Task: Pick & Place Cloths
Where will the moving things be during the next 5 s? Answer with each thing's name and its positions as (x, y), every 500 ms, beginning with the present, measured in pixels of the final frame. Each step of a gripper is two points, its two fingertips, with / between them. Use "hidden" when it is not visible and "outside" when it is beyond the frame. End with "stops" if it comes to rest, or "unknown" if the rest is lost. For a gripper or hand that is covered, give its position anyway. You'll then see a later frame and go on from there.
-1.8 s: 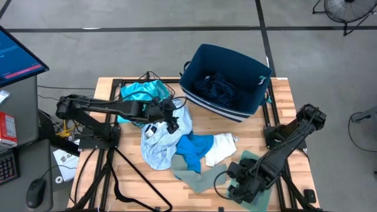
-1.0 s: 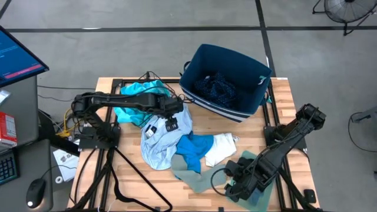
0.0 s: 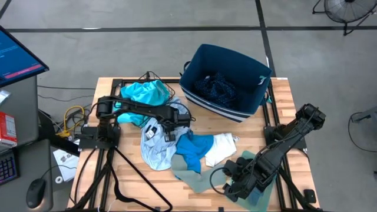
light blue shirt: (165, 135) (170, 133) (171, 110) (180, 83) (201, 54) (216, 47) (219, 65) (215, 77) (213, 81) stops
robot's left gripper: (168, 126)/(168, 127) (171, 123)/(171, 124) (164, 106)/(164, 107) (166, 66)/(166, 66) (191, 25)/(191, 25) (208, 20)/(208, 20) (219, 47)/(220, 48) (206, 61)/(207, 62) (205, 70)/(208, 78) (181, 67)/(184, 79) (162, 114)/(164, 124)
robot's right gripper: (223, 188)/(229, 176) (219, 183)/(224, 170) (206, 164)/(208, 149) (208, 166)/(210, 150) (210, 171)/(214, 155) (209, 168)/(215, 153) (208, 166)/(215, 153) (209, 166)/(216, 153) (209, 166)/(216, 153) (210, 167)/(216, 153) (210, 170)/(216, 156)

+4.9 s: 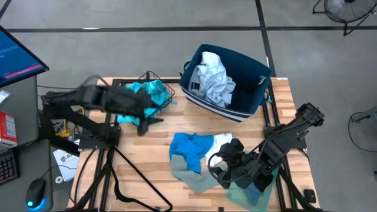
bright blue cloth: (191, 149) (191, 149) (191, 149) (187, 137) (180, 122) (150, 94) (134, 87) (140, 97) (144, 102) stops
robot's left gripper: (162, 107)/(164, 118) (176, 132)/(177, 141) (183, 133)/(185, 142) (183, 142)/(183, 143) (180, 124)/(180, 124) (135, 76)/(135, 76) (125, 80)/(125, 80) (134, 97)/(134, 97) (140, 111)/(140, 111) (143, 101)/(147, 103) (147, 91)/(153, 94)
robot's right gripper: (210, 169)/(216, 155) (213, 177)/(219, 163) (214, 179)/(219, 165) (213, 179)/(218, 164) (213, 179)/(218, 164) (212, 177)/(217, 163) (211, 176)/(217, 162) (212, 178)/(217, 163) stops

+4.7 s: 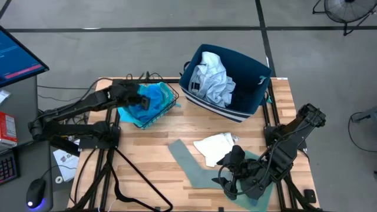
white cloth: (217, 148) (217, 148) (217, 148) (217, 148) (217, 148) (217, 148) (215, 146) (201, 122) (166, 81) (157, 88) (154, 93)
robot's left gripper: (144, 96)/(150, 99) (156, 89)/(160, 93) (189, 125)/(191, 133) (202, 135)/(204, 144) (203, 139)/(205, 148) (200, 143)/(202, 152) (200, 147)/(200, 147) (194, 120)/(194, 120) (153, 75)/(153, 75) (153, 88)/(153, 89) (154, 100)/(156, 101)

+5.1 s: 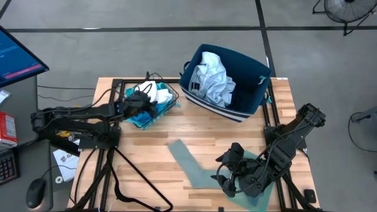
grey-green cloth: (196, 169) (196, 169) (196, 169) (196, 169) (196, 169) (196, 170) (192, 166) (182, 154) (181, 148) (193, 149) (205, 149)
robot's left gripper: (155, 100)/(157, 102) (157, 95)/(162, 102) (168, 129)/(168, 137) (184, 148)/(184, 157) (184, 154)/(184, 163) (181, 157)/(182, 159) (184, 154)/(184, 154) (180, 145)/(180, 145) (181, 138)/(181, 138) (181, 141)/(181, 141) (180, 139)/(181, 142)
robot's right gripper: (211, 176)/(216, 160) (211, 176)/(216, 160) (211, 176)/(216, 160) (209, 173)/(214, 158) (209, 173)/(214, 158) (209, 173)/(214, 158) (208, 170)/(212, 154) (193, 151)/(197, 135) (182, 148)/(187, 134) (179, 144)/(183, 134) (189, 140)/(189, 140)

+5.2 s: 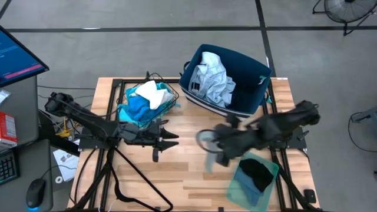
grey-green cloth: (210, 149) (244, 178) (251, 188) stops
robot's left gripper: (179, 138)/(179, 143) (177, 136)/(177, 141) (177, 136)/(177, 141) (177, 135)/(177, 140) (156, 114)/(156, 118) (125, 103)/(125, 103) (128, 112)/(128, 112) (128, 123)/(128, 123) (134, 134)/(134, 134) (140, 137)/(140, 137) (140, 140)/(140, 140)
robot's right gripper: (209, 139)/(209, 139) (246, 169)/(246, 169) (261, 181)/(262, 180) (257, 187)/(261, 180) (241, 178)/(247, 164) (250, 120)/(250, 119) (257, 112)/(257, 112) (260, 129)/(260, 129) (259, 130)/(259, 130) (247, 134)/(247, 134) (247, 135)/(247, 134)

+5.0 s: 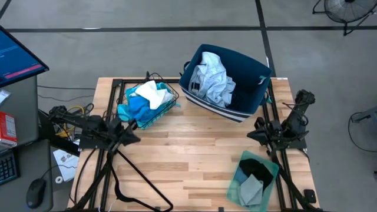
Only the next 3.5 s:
robot's left gripper: (140, 140)/(140, 140) (130, 159)/(130, 159) (129, 162)/(128, 163) (138, 153)/(138, 154) stops
robot's right gripper: (247, 135)/(247, 134) (249, 151)/(249, 150) (253, 160)/(253, 160) stops

